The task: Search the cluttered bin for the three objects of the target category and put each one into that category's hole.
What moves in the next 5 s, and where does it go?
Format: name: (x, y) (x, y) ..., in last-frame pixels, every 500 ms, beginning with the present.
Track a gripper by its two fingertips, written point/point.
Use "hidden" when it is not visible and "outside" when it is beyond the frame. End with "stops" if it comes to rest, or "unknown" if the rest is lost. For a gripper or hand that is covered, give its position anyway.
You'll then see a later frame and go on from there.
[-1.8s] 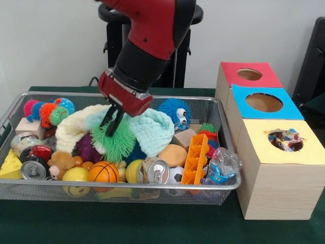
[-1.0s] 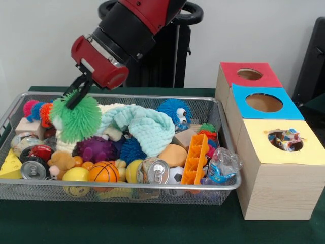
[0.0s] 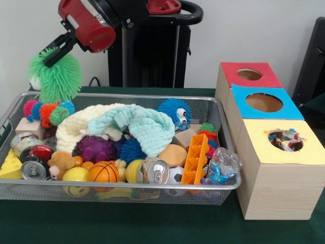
green spiky toy with eyes: (56, 76) (72, 116) (85, 150) (87, 153) stops
gripper: (40, 55)/(40, 55) (41, 58)/(35, 50) (43, 61)/(32, 45) (42, 61)/(31, 45) (39, 60)/(29, 44) (17, 61)/(9, 45) (15, 87)/(7, 72) (36, 127)/(29, 113) (58, 151)/(49, 138) (69, 154)/(58, 141) (65, 145)/(55, 132)

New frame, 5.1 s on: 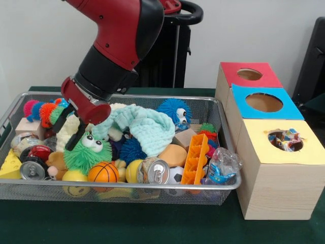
cream cloth: (88, 126) (88, 126) (88, 126) (89, 125) (92, 123) (96, 122) (98, 122) (98, 121) (98, 108) (102, 92) (107, 77)
mint green cloth: (138, 128) (138, 128) (138, 128) (138, 128) (139, 128) (141, 128) (142, 128) (142, 128) (145, 127) (144, 129) (143, 131)
gripper: (63, 143)/(52, 130) (58, 142)/(48, 128) (53, 144)/(44, 131) (60, 141)/(52, 128) (68, 139)/(60, 126) (74, 138)/(65, 125) (71, 132)/(71, 132) (73, 131)/(73, 131) (78, 99)/(78, 99) (81, 71)/(81, 71) (82, 61)/(82, 61)

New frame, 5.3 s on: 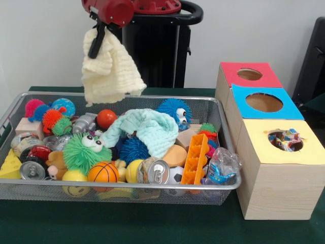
cream cloth: (110, 70) (124, 52) (128, 61) (126, 88) (123, 116) stops
gripper: (87, 53)/(87, 53) (104, 33)/(104, 33) (105, 28)/(102, 27) (107, 32)/(96, 24) (107, 41)/(95, 32) (103, 52)/(93, 43) (120, 67)/(110, 59) (149, 80)/(138, 73) (184, 89)/(171, 84) (213, 93)/(199, 90) (223, 94)/(208, 92)

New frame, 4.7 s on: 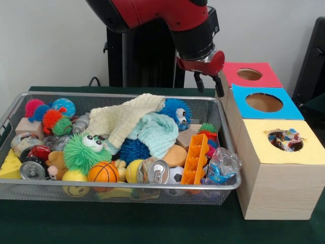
gripper: (218, 94)/(204, 91) (221, 95)/(207, 93) (221, 95)/(206, 93) (221, 95)/(206, 93) (215, 93)/(200, 91) (210, 91)/(195, 89) (209, 91)/(193, 90) (199, 107)/(183, 106) (193, 116)/(176, 115) (192, 117)/(174, 116) (190, 123)/(172, 122)

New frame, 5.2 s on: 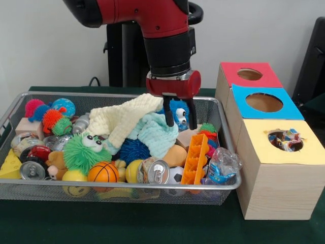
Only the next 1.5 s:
gripper: (189, 128)/(172, 126) (191, 131)/(174, 129) (186, 128)/(170, 125) (178, 120)/(161, 116)

